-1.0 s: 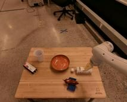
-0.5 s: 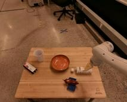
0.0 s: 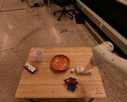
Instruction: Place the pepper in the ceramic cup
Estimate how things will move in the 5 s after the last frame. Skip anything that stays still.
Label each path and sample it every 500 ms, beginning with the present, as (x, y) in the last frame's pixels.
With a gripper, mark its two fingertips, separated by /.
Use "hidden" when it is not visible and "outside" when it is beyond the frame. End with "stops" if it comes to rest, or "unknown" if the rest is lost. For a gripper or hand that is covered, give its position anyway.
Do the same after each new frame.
dark red pepper: (71, 82) (71, 82) (71, 82) (71, 82) (71, 82) (71, 82) (71, 82) (71, 82) (68, 78) (60, 71) (51, 66)
robot's right gripper: (85, 68)/(97, 63) (85, 68)/(97, 63) (85, 68)/(97, 63) (84, 70)/(95, 64) (74, 80)/(82, 70) (68, 87)/(75, 75) (66, 87)/(73, 76) (70, 83)/(72, 79) (70, 78)/(70, 77) (60, 70)/(60, 69) (51, 65)/(52, 64)

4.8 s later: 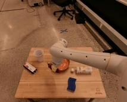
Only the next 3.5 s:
dark red pepper: (54, 68) (46, 62) (42, 59) (43, 55) (44, 51) (44, 47) (41, 46) (38, 45)
robot's right gripper: (54, 67)/(55, 66) (48, 61)/(48, 61) (43, 58)/(44, 57) (43, 58)/(44, 57) (46, 50)/(46, 49) (45, 47)/(45, 47) (42, 46)/(42, 45) (36, 48)/(41, 43)

